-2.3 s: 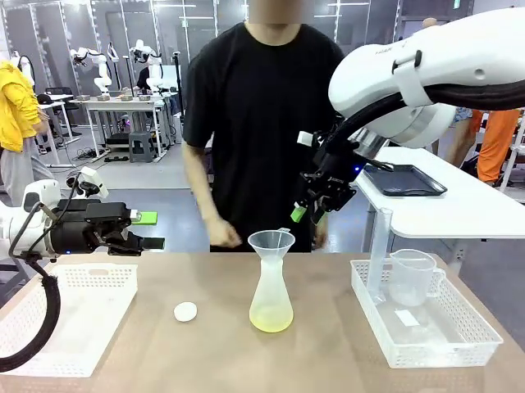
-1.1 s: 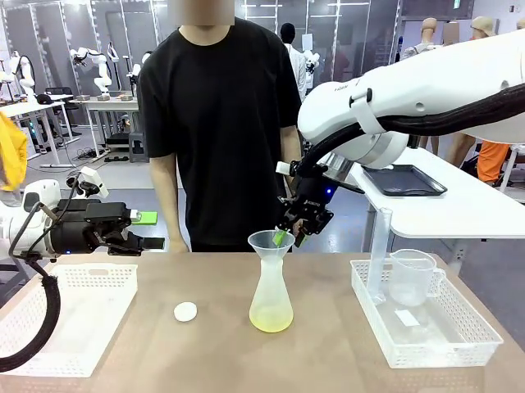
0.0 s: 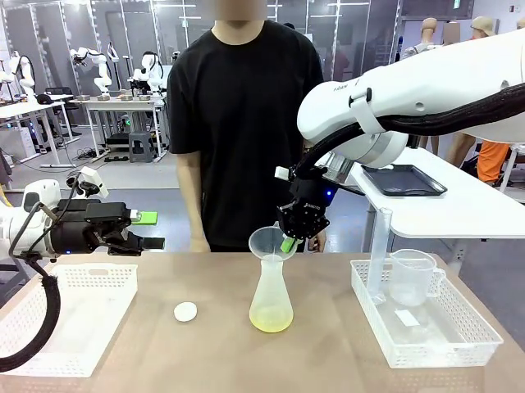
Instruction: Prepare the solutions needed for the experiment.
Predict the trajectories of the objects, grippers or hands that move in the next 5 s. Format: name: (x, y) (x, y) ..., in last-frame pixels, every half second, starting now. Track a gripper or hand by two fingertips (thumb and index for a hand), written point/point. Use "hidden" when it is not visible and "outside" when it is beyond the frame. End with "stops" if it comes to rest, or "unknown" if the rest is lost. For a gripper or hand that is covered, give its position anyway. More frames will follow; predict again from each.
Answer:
clear plastic funnel: (272, 248) (272, 246) (270, 234) (271, 226) (277, 216) (283, 206) (338, 199) (398, 213) (407, 224) (410, 245) (416, 269)
conical flask with yellow liquid: (272, 298) (272, 298) (271, 296) (272, 298) (272, 298) (272, 298) (272, 298) (272, 298) (272, 298) (268, 292) (265, 286)
hand on the left: (209, 254)/(203, 260) (211, 254)/(204, 260) (212, 254)/(205, 260) (212, 254)/(205, 260) (212, 254)/(205, 260) (212, 254)/(205, 260) (212, 254)/(206, 260) (224, 240)/(217, 248) (257, 240)/(242, 255) (262, 240)/(253, 258) (260, 238)/(260, 259)
hand on the right: (311, 245)/(315, 251) (312, 245)/(315, 251) (312, 246)/(315, 252) (311, 246)/(314, 252) (311, 245)/(314, 252) (311, 245)/(313, 251) (311, 245)/(313, 251) (314, 247)/(319, 251) (323, 245)/(326, 251) (322, 245)/(324, 252) (317, 245)/(320, 252)
robot's right gripper: (286, 252)/(285, 252) (285, 250)/(284, 250) (283, 237)/(282, 237) (284, 230)/(283, 230) (290, 223)/(288, 223) (297, 209)/(296, 209) (346, 203)/(344, 203) (423, 221)/(421, 220) (423, 224)/(422, 223) (429, 264)/(428, 264) (432, 286)/(431, 285)

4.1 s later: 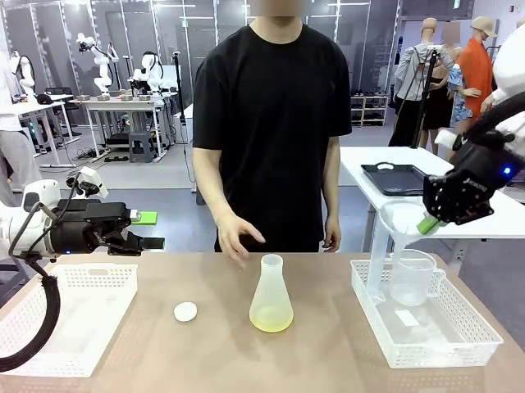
clear plastic funnel: (406, 226) (411, 250) (417, 274) (422, 295) (427, 316) (431, 313) stops
conical flask with yellow liquid: (272, 298) (268, 291) (264, 284) (247, 287) (244, 289) (244, 277) (248, 260) (249, 256) (249, 257) (248, 257) (246, 264)
white screw cap: (185, 311) (185, 311) (185, 311) (185, 311) (185, 311) (230, 237) (243, 220) (242, 220) (241, 221) (241, 222) (239, 228)
hand on the left: (264, 241)/(248, 257) (262, 239)/(254, 258) (260, 238)/(261, 259) (247, 245)/(249, 267) (200, 300)/(185, 319) (231, 231)/(228, 244) (242, 214)/(235, 226) (253, 212)/(239, 224) (252, 213)/(240, 223) (247, 215)/(240, 223) (246, 222)/(238, 232)
hand on the right: (325, 245)/(327, 251) (321, 245)/(324, 252) (317, 245)/(320, 252) (317, 242)/(319, 249) (254, 250)/(270, 269) (249, 237)/(248, 260) (253, 221)/(244, 242) (253, 218)/(242, 239) (252, 218)/(241, 240) (250, 219)/(240, 241) (252, 224)/(249, 243)
robot's right gripper: (422, 231)/(421, 230) (430, 269)/(429, 268) (434, 289)/(433, 289) (441, 291)/(432, 287) (441, 292)/(430, 286) (441, 292)/(430, 286) (441, 292)/(430, 286) (422, 254)/(413, 247) (381, 212)/(372, 194) (370, 211)/(367, 187) (371, 218)/(370, 193)

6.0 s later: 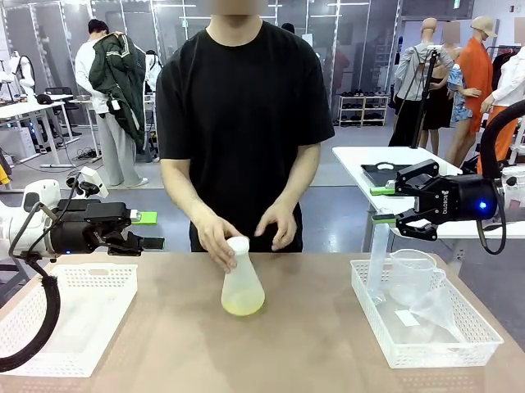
clear plastic funnel: (434, 311) (434, 311) (434, 311) (434, 311) (434, 311) (434, 311) (434, 311) (418, 259) (398, 190) (404, 169) (407, 170)
conical flask with yellow liquid: (242, 282) (237, 296) (235, 305) stops
white screw cap: (237, 245) (234, 259) (233, 267) stops
white plastic basket: (423, 315) (423, 315) (423, 315) (423, 315) (423, 315) (423, 315) (423, 315) (402, 259) (384, 194) (394, 175) (400, 176)
clear graduated cylinder: (378, 257) (378, 257) (378, 257) (378, 257) (378, 257) (378, 257) (378, 257) (371, 214) (368, 164) (379, 147) (383, 147)
clear measuring jug: (412, 278) (412, 278) (412, 278) (412, 278) (412, 278) (412, 278) (412, 278) (398, 230) (389, 176) (398, 157) (401, 158)
hand on the left: (244, 238)/(234, 254) (240, 238)/(232, 247) (251, 239)/(244, 244) (285, 243)/(279, 249) (318, 247)/(314, 254) (392, 272)/(403, 291) (447, 334)/(454, 354) (405, 266)/(411, 279) (394, 195)/(398, 207) (407, 169)/(409, 179) (409, 176)/(412, 185)
hand on the right: (256, 234)/(273, 247) (280, 235)/(288, 244) (300, 234)/(303, 240) (314, 229)/(317, 235) (327, 223)/(331, 229) (353, 232)/(364, 239) (367, 252)/(386, 260) (366, 213)/(381, 221) (363, 167)/(375, 173) (372, 147)/(383, 152) (372, 150)/(382, 155)
robot's left gripper: (158, 220)/(165, 242) (158, 220)/(165, 242) (158, 220)/(165, 242) (158, 220)/(165, 242) (159, 237)/(166, 246) (170, 246)/(178, 233) (171, 246)/(178, 232) (183, 256)/(192, 236) (194, 256)/(202, 232) (196, 260)/(204, 237) (204, 264)/(212, 243)

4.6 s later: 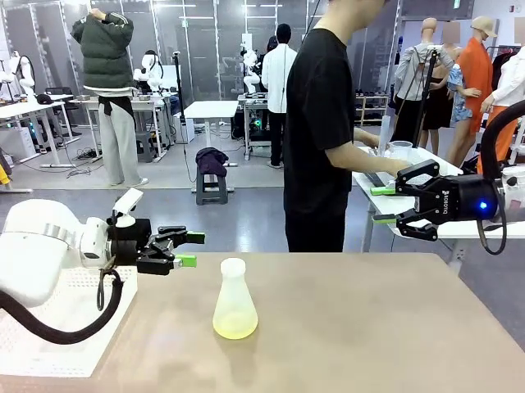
white plastic basket: (397, 174) (400, 177) (403, 180) stops
hand on the left: (410, 166)/(413, 175) (409, 178)/(412, 187) (408, 190)/(412, 199) (408, 196)/(412, 205) (408, 196)/(412, 205) (407, 195)/(411, 203) stops
hand on the right: (375, 145)/(386, 150) (371, 152)/(381, 156) (368, 158)/(376, 162) (365, 162)/(373, 165) (364, 161)/(371, 165) outside outside outside outside outside outside
robot's left gripper: (197, 261)/(205, 239) (206, 265)/(214, 245) (216, 277)/(223, 259) (229, 286)/(235, 270) (231, 297)/(239, 279) (235, 300)/(244, 279) (240, 299)/(250, 278) (245, 301)/(255, 279) (248, 296)/(255, 281) (252, 288)/(254, 284) (253, 284)/(255, 278)

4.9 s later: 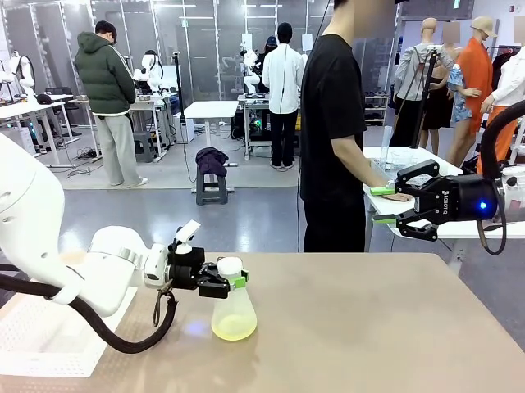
conical flask with yellow liquid: (233, 305) (226, 301) (212, 274) (146, 253) (93, 251) (48, 260) (59, 279) (70, 296) (71, 301) (72, 306) (73, 308)
white screw cap: (230, 265) (229, 261) (217, 234) (148, 213) (90, 209) (40, 218) (48, 239) (58, 256) (61, 262) (63, 267) (64, 270)
robot's left gripper: (253, 285)/(255, 279) (251, 283)/(253, 277) (240, 259)/(244, 253) (182, 232)/(186, 226) (99, 219)/(102, 214) (70, 233)/(73, 228) (77, 253)/(80, 247) (86, 270)/(89, 264) (88, 278)/(91, 272) (91, 284)/(93, 277) (85, 291)/(92, 274)

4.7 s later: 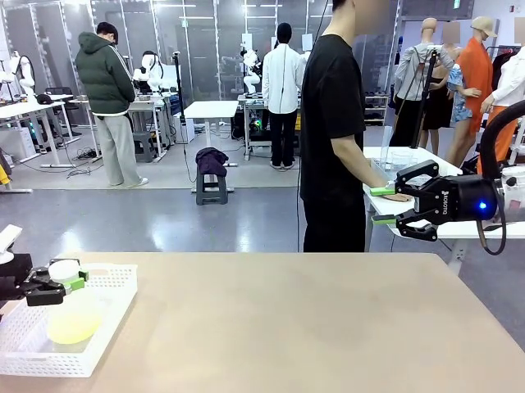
robot's left gripper: (90, 286)/(93, 276) (81, 294)/(91, 273) (78, 298)/(88, 273) (78, 298)/(88, 273) (78, 298)/(88, 273) (65, 297)/(76, 272) (37, 283)/(48, 258) outside/(27, 239) (38, 212)/(68, 216) (90, 202)/(119, 230) (94, 194)/(118, 231)

